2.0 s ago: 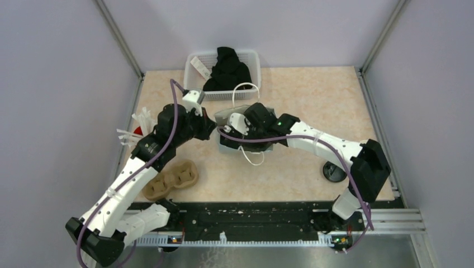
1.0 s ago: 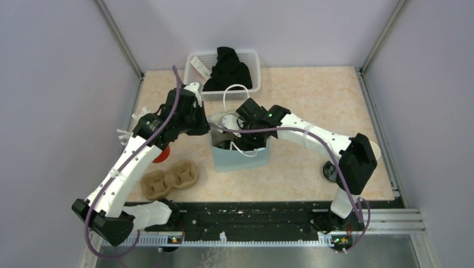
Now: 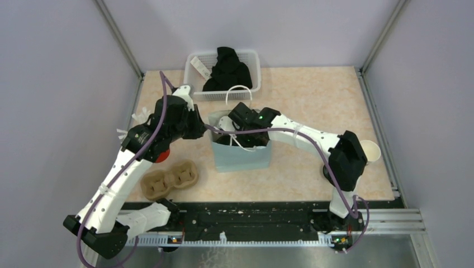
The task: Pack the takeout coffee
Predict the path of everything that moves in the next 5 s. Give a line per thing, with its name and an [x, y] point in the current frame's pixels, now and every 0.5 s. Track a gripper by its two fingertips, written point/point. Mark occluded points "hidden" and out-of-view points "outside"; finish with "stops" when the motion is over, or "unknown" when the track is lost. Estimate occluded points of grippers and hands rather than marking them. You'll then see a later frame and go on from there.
robot's left gripper: [204, 127]/[206, 127] [205, 128]/[209, 128] [200, 128]/[209, 127] [205, 127]/[218, 127] [203, 123]/[220, 122] [176, 102]/[198, 96] [129, 119]/[139, 114] [127, 131]/[137, 125] [124, 138]/[134, 130] [128, 136]/[131, 133] [128, 133]/[128, 133]
robot's right gripper: [248, 154]/[253, 137] [247, 155]/[256, 135] [239, 141]/[253, 122] [238, 119]/[259, 104] [269, 113]/[296, 107] [279, 102]/[306, 98] [274, 111]/[298, 103] [276, 121]/[298, 111] [275, 118]/[296, 110] [274, 118]/[296, 109] [274, 113]/[296, 104]

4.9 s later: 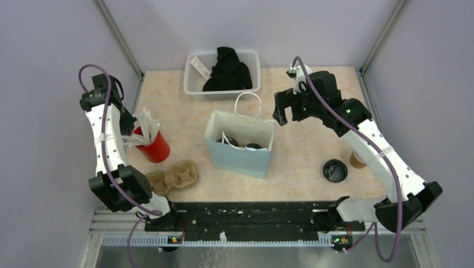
white wrapped straw: [135, 136] [133, 124] [189, 100] [237, 127] [241, 128] [238, 131] [234, 135] stops
robot's left gripper: [130, 135]/[130, 135] [113, 117]/[113, 117] [153, 88]/[153, 88] [207, 103]/[207, 103] [218, 108]/[218, 108] [168, 103]/[188, 95] [127, 127]/[137, 122] [138, 121]/[145, 117] stops
robot's right gripper: [274, 115]/[296, 106] [276, 113]/[298, 104] [279, 111]/[301, 103] [288, 108]/[312, 99] [289, 110]/[314, 100] [285, 112]/[309, 103] [282, 122]/[304, 113] stops

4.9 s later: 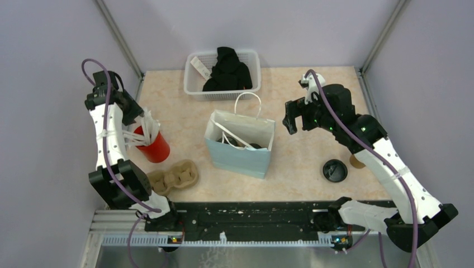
white wrapped straw: [146, 128] [146, 128] [146, 128] [146, 128] [146, 128] [147, 128] [145, 121] [144, 97] [180, 87] [202, 93] [208, 100]
robot's left gripper: [135, 121]/[142, 116] [137, 122]/[144, 115] [133, 113]/[142, 106] [140, 106]/[146, 102] [144, 110]/[151, 105] [147, 109]/[150, 108] [145, 107]/[145, 107] [121, 81]/[121, 81] [160, 60]/[160, 60] [182, 83]/[182, 83] [180, 76]/[180, 76]
robot's right gripper: [284, 121]/[306, 111] [284, 121]/[306, 111] [284, 121]/[306, 111] [284, 121]/[306, 111] [284, 121]/[306, 111] [284, 121]/[306, 111] [284, 121]/[306, 111] [285, 118]/[308, 109] [287, 112]/[311, 103] stops

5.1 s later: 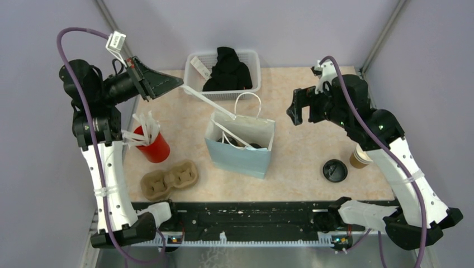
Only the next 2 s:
white wrapped straw: [209, 101] [236, 122] [238, 131] [231, 136] [225, 139]
robot's left gripper: [182, 79]/[182, 79] [218, 99]/[218, 99] [231, 114]/[231, 114] [202, 97]/[219, 94] [165, 65]/[188, 62]
robot's right gripper: [288, 110]/[312, 102] [287, 111]/[312, 103] [288, 111]/[313, 104] [294, 108]/[320, 102] [331, 79]/[363, 78]

